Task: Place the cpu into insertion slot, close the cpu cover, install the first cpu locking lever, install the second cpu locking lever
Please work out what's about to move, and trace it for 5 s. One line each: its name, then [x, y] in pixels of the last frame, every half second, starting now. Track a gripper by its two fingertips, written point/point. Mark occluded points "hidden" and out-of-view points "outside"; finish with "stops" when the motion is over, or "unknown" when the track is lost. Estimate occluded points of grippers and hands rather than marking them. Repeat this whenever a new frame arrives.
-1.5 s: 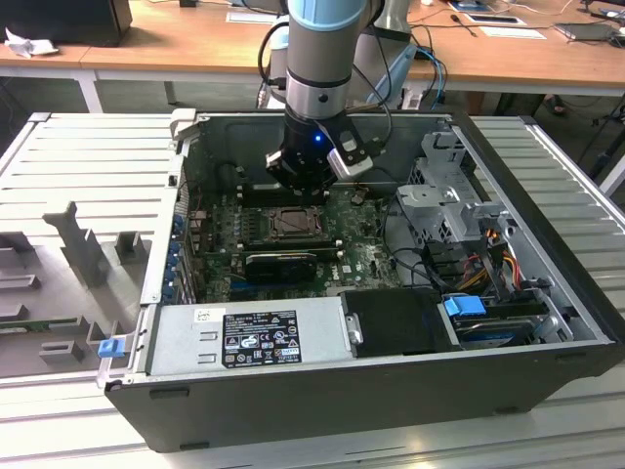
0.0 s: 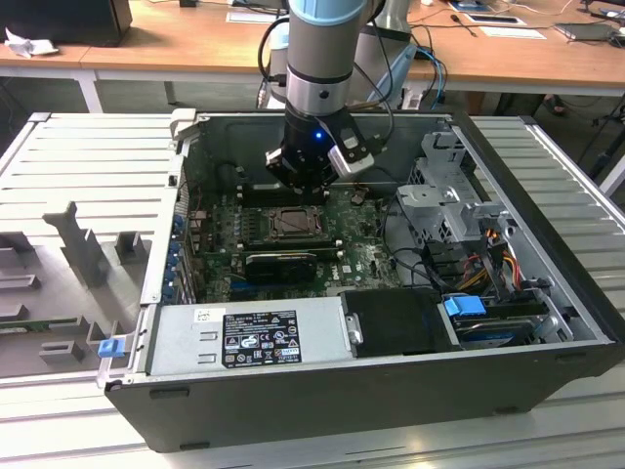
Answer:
gripper: [305, 204]/[305, 204] [306, 205]/[305, 205] [306, 206]/[305, 206] [306, 203]/[306, 203] [307, 208]/[306, 208] [307, 209]/[307, 209] [308, 211]/[307, 211] [308, 216]/[308, 216] [308, 223]/[308, 223] [304, 227]/[304, 227] [294, 229]/[294, 229]

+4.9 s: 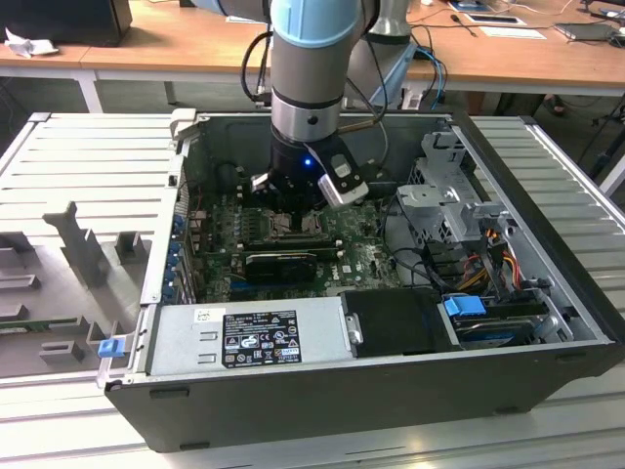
metal CPU locking lever: [292, 226] [292, 228] [291, 230] [291, 231] [291, 233] [291, 235] stops
gripper: [296, 229]/[296, 229] [287, 232]/[287, 232] [284, 230]/[284, 230] [282, 230]/[281, 230] [280, 231]/[279, 231] [278, 234]/[277, 234] [276, 238]/[276, 238] [273, 241]/[273, 241] stops

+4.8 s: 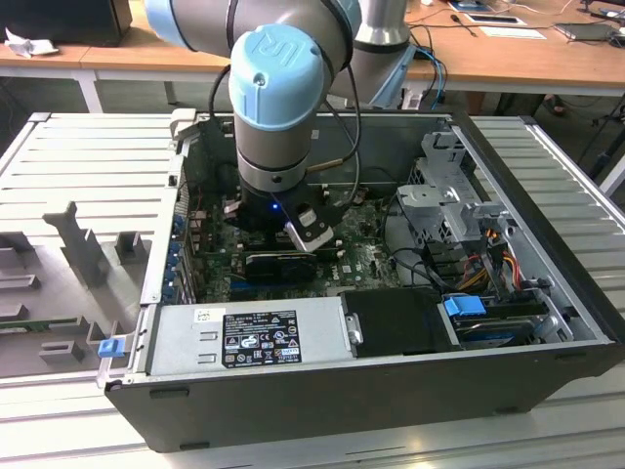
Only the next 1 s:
gripper: [270, 240]/[270, 240] [268, 233]/[268, 233] [268, 224]/[268, 224]

